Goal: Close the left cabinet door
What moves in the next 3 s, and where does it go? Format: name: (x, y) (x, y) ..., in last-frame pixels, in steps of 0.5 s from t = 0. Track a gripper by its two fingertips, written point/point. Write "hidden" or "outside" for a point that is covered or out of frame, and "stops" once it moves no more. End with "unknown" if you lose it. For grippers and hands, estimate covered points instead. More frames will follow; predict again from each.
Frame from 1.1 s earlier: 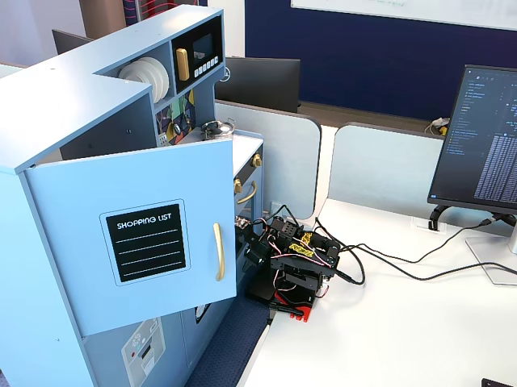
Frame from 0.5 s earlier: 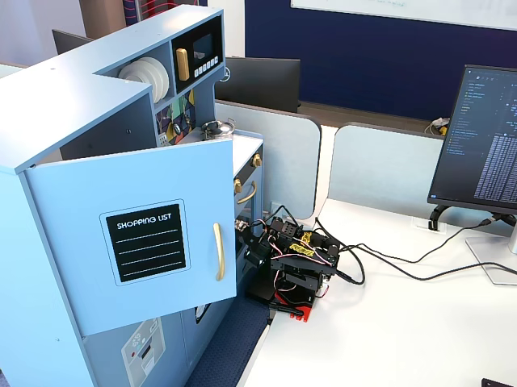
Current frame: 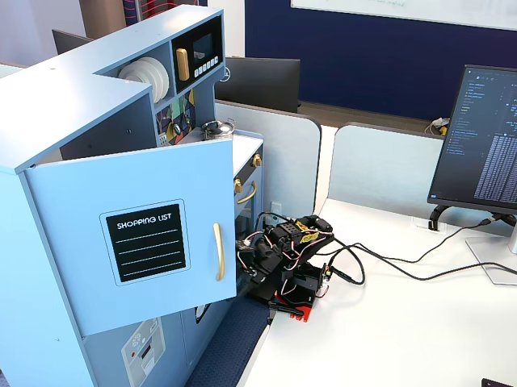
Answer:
light blue cabinet door with shopping list: (141, 232) (141, 232) (141, 232) (141, 231) (121, 214) (106, 208) (106, 208)
black robot gripper: (224, 291)/(233, 300) (244, 308)/(254, 316) (264, 325)/(275, 331) (228, 321)/(240, 327) (160, 266)/(168, 277) (174, 250)/(177, 259) (224, 263)/(227, 267)

